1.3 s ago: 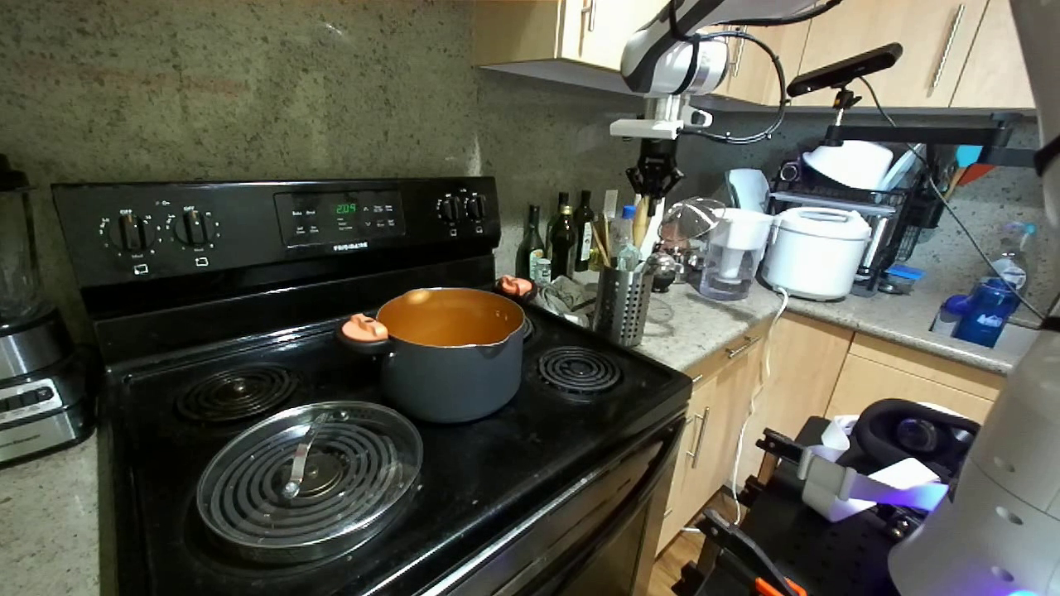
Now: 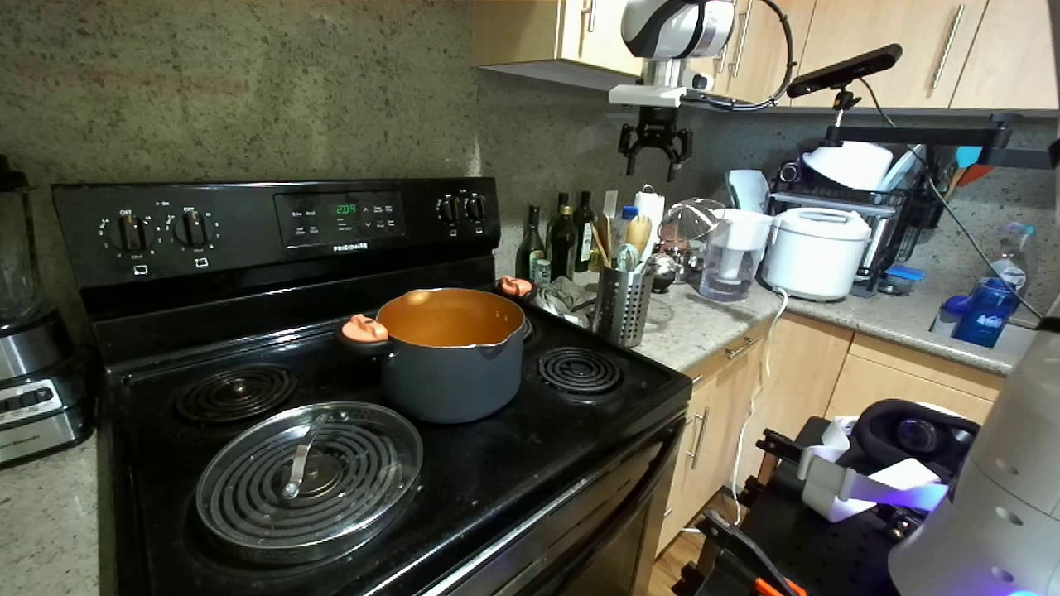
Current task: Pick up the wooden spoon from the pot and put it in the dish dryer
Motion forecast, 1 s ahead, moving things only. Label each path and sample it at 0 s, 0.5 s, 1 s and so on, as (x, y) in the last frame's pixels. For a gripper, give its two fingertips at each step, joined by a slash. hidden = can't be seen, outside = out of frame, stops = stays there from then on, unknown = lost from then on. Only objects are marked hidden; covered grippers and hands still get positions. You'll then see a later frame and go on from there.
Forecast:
gripper: (669, 181)/(631, 175) (672, 151)/(628, 146) (671, 161)/(621, 158)

